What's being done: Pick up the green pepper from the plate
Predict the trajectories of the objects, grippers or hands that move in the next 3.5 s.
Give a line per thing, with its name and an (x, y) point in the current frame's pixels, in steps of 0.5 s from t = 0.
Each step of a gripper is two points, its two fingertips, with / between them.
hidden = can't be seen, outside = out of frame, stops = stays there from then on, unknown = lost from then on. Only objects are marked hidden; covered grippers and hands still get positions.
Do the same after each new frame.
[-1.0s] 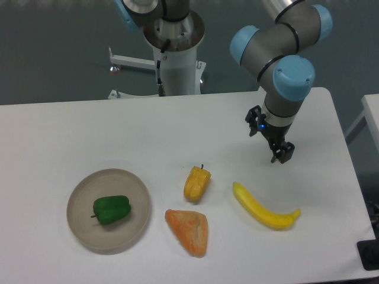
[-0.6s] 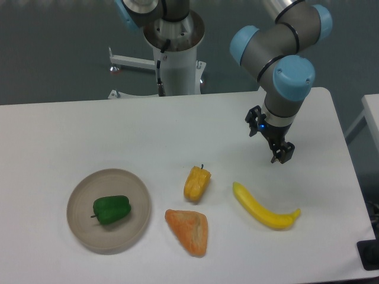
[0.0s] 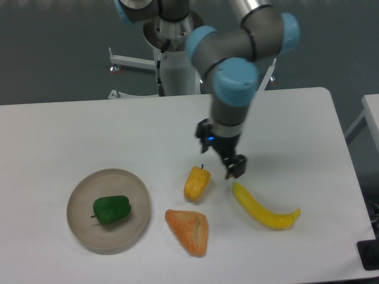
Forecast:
green pepper: (111, 209) (111, 209) (111, 209) (109, 213) (129, 202) (171, 179) (222, 160) (256, 147)
gripper: (229, 174)/(206, 150) (168, 194)/(149, 169) (134, 215)/(114, 191) (122, 223)/(104, 199) (118, 211)/(115, 208) (189, 165)/(188, 164) (242, 150)/(240, 148) (263, 148)/(261, 145)

